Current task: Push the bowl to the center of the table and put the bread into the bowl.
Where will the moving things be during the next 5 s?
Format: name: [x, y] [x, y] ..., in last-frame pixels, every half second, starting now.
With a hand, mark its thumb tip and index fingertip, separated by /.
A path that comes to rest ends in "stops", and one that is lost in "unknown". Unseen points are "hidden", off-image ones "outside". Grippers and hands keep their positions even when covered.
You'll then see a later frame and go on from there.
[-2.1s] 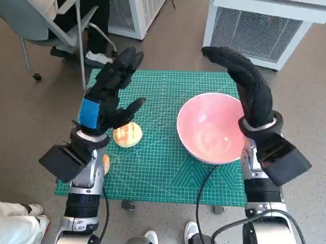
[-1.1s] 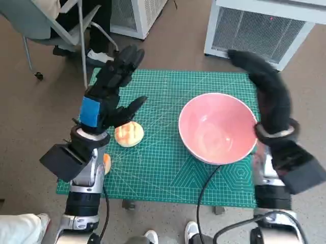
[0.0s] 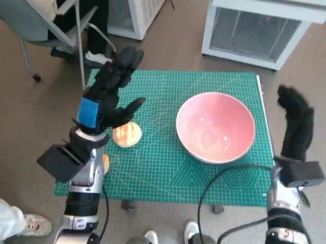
pink bowl: [216, 128] [216, 128] [212, 128] [196, 125] [185, 123] stops
hand on the left: [145, 99]/[143, 51] [144, 99]/[142, 51] [137, 99]/[133, 54] [131, 101]/[128, 55] [127, 104]/[121, 58] [103, 118]/[93, 73] [85, 137]/[86, 94] [72, 152]/[82, 114] [79, 159]/[92, 126] [86, 166]/[102, 139] [92, 170]/[108, 147]
hand on the right: [311, 108]/[281, 88] [289, 113]/[261, 104] [268, 104]/[244, 98] [256, 92]/[230, 87] [245, 81]/[220, 80] [253, 68]/[227, 65] [245, 67]/[219, 53] [238, 67]/[212, 44] [237, 69]/[211, 46] [236, 71]/[209, 48] [235, 74]/[208, 51]

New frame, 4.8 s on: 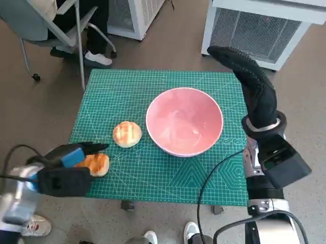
oblong bread loaf: [88, 163] [89, 160] [83, 143] [95, 95] [137, 91] [173, 93] [179, 116] [182, 130] stops
hand on the left: [90, 170]/[108, 146] [95, 171]/[109, 148] [84, 159]/[103, 132] [104, 114]/[118, 79] [142, 109]/[161, 80] [172, 107]/[195, 83] [174, 114]/[198, 90] [168, 117]/[193, 84] [138, 114]/[157, 74] [120, 117]/[134, 78] [119, 127]/[132, 92]
hand on the right: [235, 73]/[208, 49] [235, 75]/[208, 53] [236, 74]/[209, 51] [237, 74]/[210, 51] [238, 74]/[212, 51] [239, 74]/[213, 51] [242, 75]/[218, 51] [244, 76]/[221, 51] [243, 76]/[220, 52] [242, 75]/[219, 52] [241, 75]/[217, 51]

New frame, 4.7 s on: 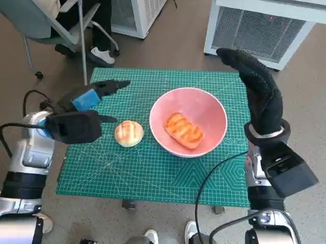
round bread bun: [128, 134] [128, 134] [129, 134] [131, 133] [127, 131] [123, 107] [129, 84] [150, 89] [173, 101] [197, 113] [193, 112]
hand on the left: [117, 120]/[129, 82] [121, 131]/[133, 99] [126, 134]/[140, 108] [128, 134]/[142, 115] [126, 132]/[137, 117] [120, 110]/[129, 92] [124, 88]/[133, 70] [142, 93]/[153, 76] [162, 104]/[177, 87] [182, 116]/[200, 98] [175, 109]/[197, 73]

